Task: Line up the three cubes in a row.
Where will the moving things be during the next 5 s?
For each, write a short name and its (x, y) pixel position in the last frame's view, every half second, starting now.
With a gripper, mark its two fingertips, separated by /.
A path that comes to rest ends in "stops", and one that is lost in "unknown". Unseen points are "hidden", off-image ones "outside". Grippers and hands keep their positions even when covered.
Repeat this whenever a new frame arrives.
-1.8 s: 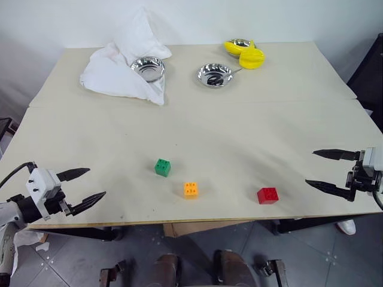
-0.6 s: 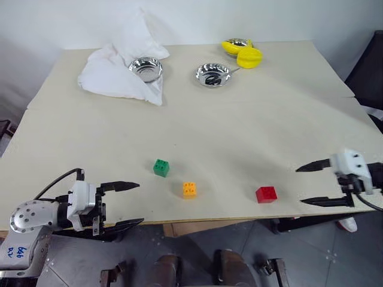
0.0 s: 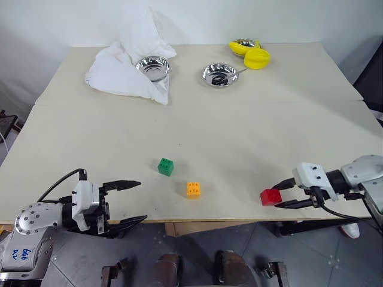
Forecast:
red toy block: (271, 197) (260, 168) (236, 158) (237, 157) (240, 158) (242, 158) (245, 159) stops
green toy block: (166, 167) (160, 168) (157, 169) (158, 169) (161, 168) (163, 167) (166, 167) (167, 164) (177, 159) (197, 155) (203, 155)
left gripper: (142, 183)/(148, 216) (139, 175)/(147, 206) (137, 171)/(146, 201) (137, 173)/(147, 203) (102, 184)/(117, 207) (126, 173)/(144, 191) (150, 163)/(170, 176) (161, 161)/(177, 168) (175, 155)/(183, 165) (197, 150)/(200, 163) (202, 151)/(206, 163)
right gripper: (271, 189)/(274, 206) (260, 161)/(262, 175) (237, 151)/(238, 164) (236, 145)/(241, 166) (274, 156)/(276, 186) (274, 161)/(277, 192) (275, 166)/(278, 198) (277, 168)/(279, 202) (298, 163)/(296, 196) (318, 166)/(311, 199) (314, 170)/(306, 203)

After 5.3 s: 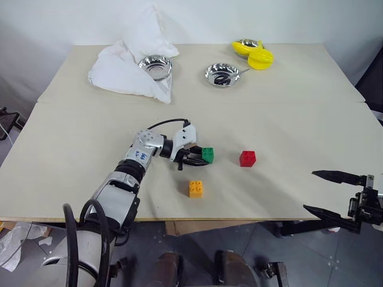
orange toy block: (196, 189) (195, 189) (193, 189) (195, 190) (195, 190) (184, 182) (174, 168) (171, 151) stops
left gripper: (206, 151)/(209, 163) (197, 149)/(198, 172) (150, 156)/(153, 182) (102, 181)/(114, 206) (177, 175)/(183, 204) (180, 174)/(185, 194) (173, 163)/(177, 175) (171, 147)/(174, 159) (172, 150)/(175, 164) (171, 146)/(174, 163) (170, 143)/(173, 162)
right gripper: (311, 173)/(303, 206) (311, 173)/(302, 205) (299, 168)/(292, 200) (286, 170)/(285, 202) (288, 178)/(290, 210) (286, 185)/(287, 219) (283, 184)/(283, 218) (281, 176)/(279, 210) stops

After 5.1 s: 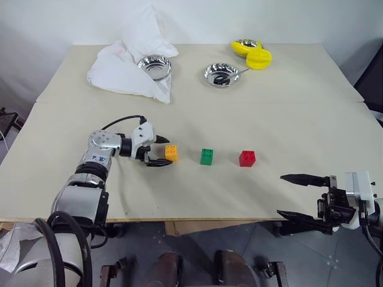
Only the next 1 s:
left gripper: (170, 142)/(173, 162) (158, 143)/(160, 164) (143, 143)/(144, 166)

